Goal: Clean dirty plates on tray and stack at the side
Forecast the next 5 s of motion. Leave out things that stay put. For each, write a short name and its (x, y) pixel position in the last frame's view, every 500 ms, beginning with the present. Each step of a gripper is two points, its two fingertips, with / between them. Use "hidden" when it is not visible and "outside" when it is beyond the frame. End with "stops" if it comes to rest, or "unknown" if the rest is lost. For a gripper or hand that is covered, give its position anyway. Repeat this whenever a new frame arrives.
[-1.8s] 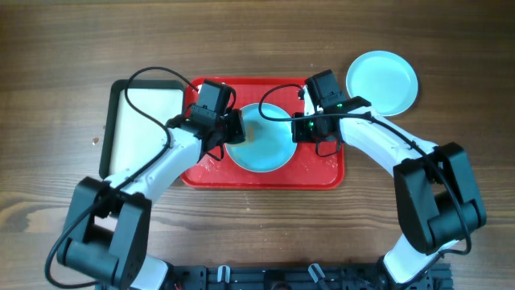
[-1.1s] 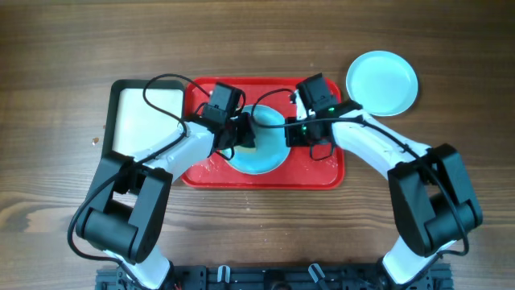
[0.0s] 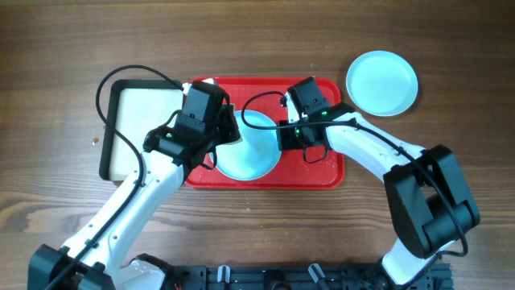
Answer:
green and yellow sponge: (233, 130) (233, 135) (236, 132) (231, 151) (230, 152) (245, 145) (247, 143) (230, 148) (238, 148) (231, 139) (173, 145)
robot's left gripper: (225, 121)/(225, 121) (225, 132)/(225, 132) (228, 129)/(228, 129) (224, 147)/(224, 147) (222, 149)/(222, 149) (245, 140)/(245, 140) (232, 127)/(232, 127) (220, 142)/(220, 142) (224, 152)/(224, 152) (245, 133)/(245, 133) (140, 147)/(140, 147)

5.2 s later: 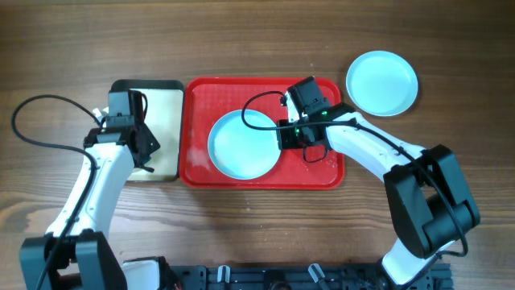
robot's left gripper: (130, 154)/(130, 154) (132, 156)/(143, 151) (118, 151)/(150, 135) (97, 128)/(135, 107) (97, 128)/(135, 107) (97, 128)/(135, 107) (97, 128)/(134, 107) (96, 123)/(133, 102) (53, 123)/(88, 93) (33, 143)/(68, 109) (34, 143)/(68, 110)

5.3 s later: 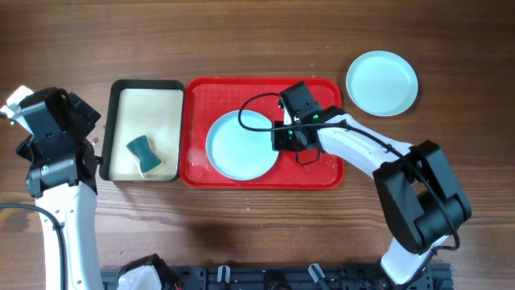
light blue plate: (242, 145) (225, 110) (174, 109) (156, 102) (142, 96) (145, 101) (154, 105) (191, 96) (252, 77) (311, 80) (371, 82)
robot's right gripper: (276, 141)/(277, 141) (261, 104)/(261, 104) (209, 98)/(209, 98) (168, 92)/(168, 91) (153, 77)/(153, 77) (153, 77)/(153, 77) (176, 84)/(176, 84) (203, 82)/(204, 82) (321, 54)/(321, 54) (448, 73)/(448, 73) (420, 82)/(428, 88)

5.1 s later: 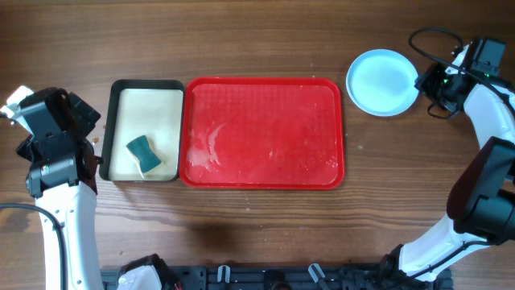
robot's right gripper: (417, 80)/(431, 90) (371, 76)/(397, 82) (306, 94)/(339, 87) (305, 94)/(337, 87) (305, 94)/(337, 87) (305, 93)/(337, 86) (329, 52)/(374, 37) (374, 88)/(435, 64) (379, 165)/(439, 140) (363, 150)/(415, 134) (368, 148)/(411, 145)

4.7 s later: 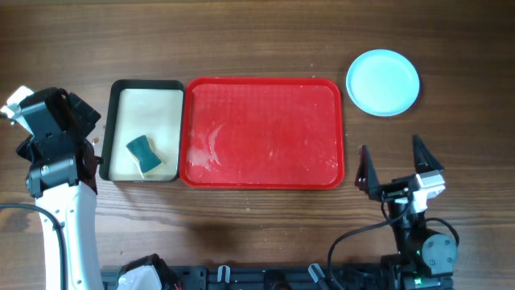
robot's left gripper: (34, 144)/(68, 110) (34, 144)/(68, 110) (34, 144)/(68, 110) (34, 144)/(68, 110) (51, 123)/(90, 91) (50, 131)/(100, 101) (70, 201)/(118, 173) (90, 161)/(133, 143) (115, 149)/(153, 137) (127, 155)/(161, 142) (133, 160)/(171, 150)

